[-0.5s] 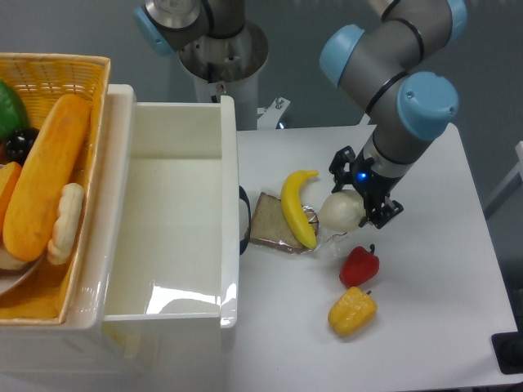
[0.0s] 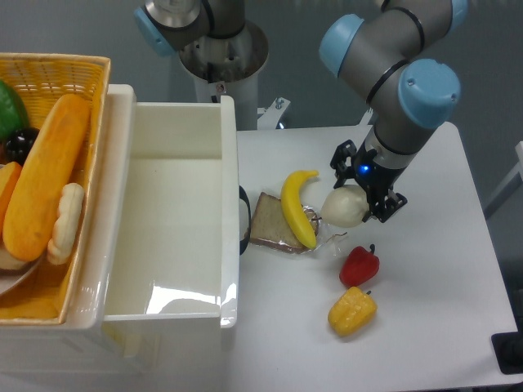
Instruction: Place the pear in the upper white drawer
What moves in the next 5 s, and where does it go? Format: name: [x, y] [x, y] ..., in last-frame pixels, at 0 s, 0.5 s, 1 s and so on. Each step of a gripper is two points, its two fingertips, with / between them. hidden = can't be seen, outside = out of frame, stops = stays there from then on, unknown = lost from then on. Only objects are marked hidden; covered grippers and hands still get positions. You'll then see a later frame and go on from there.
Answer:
pale pear: [344, 207] [339, 205] [334, 204] [304, 193] [267, 179] [230, 166] [200, 171] [187, 184] [182, 191] [180, 196] [186, 208]
gripper: [361, 210]/[346, 193] [362, 210]/[346, 194] [355, 206]/[335, 192] [335, 190]/[312, 178] [305, 164]/[279, 152] [247, 163]/[221, 150] [215, 174]/[189, 158] [206, 190]/[181, 173] [201, 196]/[177, 178] [201, 203]/[173, 183] [208, 206]/[168, 176]

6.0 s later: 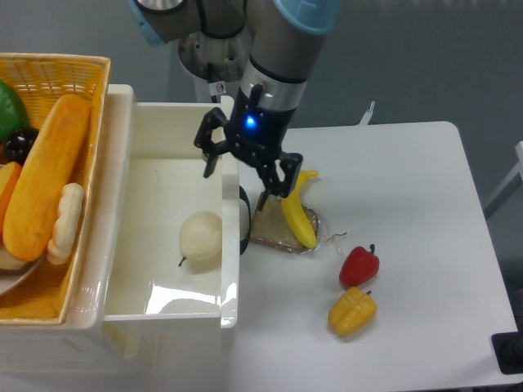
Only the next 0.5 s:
gripper: [260, 205]/[211, 176] [297, 207]/[247, 184]

